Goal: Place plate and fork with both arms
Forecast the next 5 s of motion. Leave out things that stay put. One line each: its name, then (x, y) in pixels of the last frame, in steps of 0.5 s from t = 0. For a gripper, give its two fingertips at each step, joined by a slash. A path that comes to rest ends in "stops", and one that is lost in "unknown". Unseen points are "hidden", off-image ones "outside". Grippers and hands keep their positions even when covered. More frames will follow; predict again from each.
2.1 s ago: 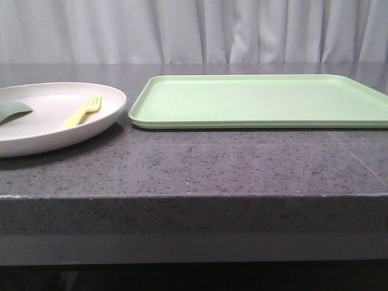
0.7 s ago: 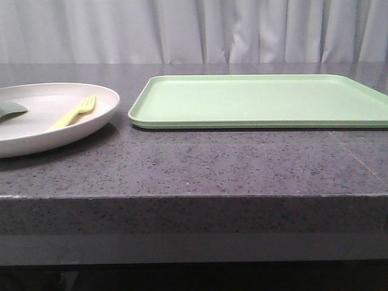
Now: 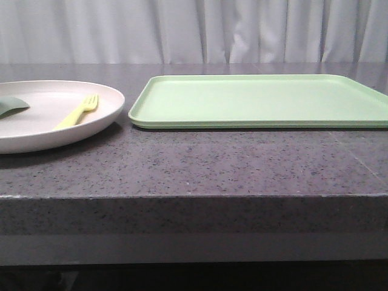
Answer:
pale pink plate: (36, 116) (78, 81) (135, 55) (241, 70) (261, 88) (260, 90) stops
yellow fork: (77, 113) (121, 81) (177, 57) (272, 72) (291, 89) stops
grey-green spoon: (6, 109) (49, 76) (106, 53) (207, 69) (227, 87) stops
robot's left gripper: outside outside (68, 47)/(69, 46) (175, 65)/(176, 64) (188, 83)/(190, 82) (181, 85)/(199, 76) (186, 30)/(196, 25) outside outside outside outside

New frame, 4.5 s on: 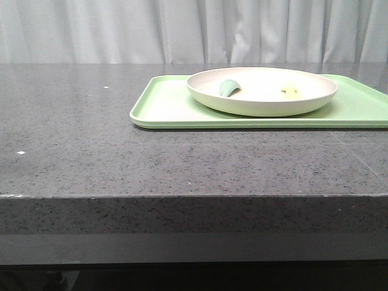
yellow fork: (290, 92) (290, 92) (290, 92) (290, 92) (290, 92) (284, 89) (321, 67) (349, 77) (352, 96) (352, 100) (352, 100)
robot's right gripper: outside outside (302, 28)/(344, 34) (275, 79)/(309, 84) (272, 88)/(305, 92) (285, 91)/(291, 92) (303, 59)/(309, 60) (353, 75)/(359, 76) (346, 87)/(364, 88) (376, 13)/(385, 14) outside

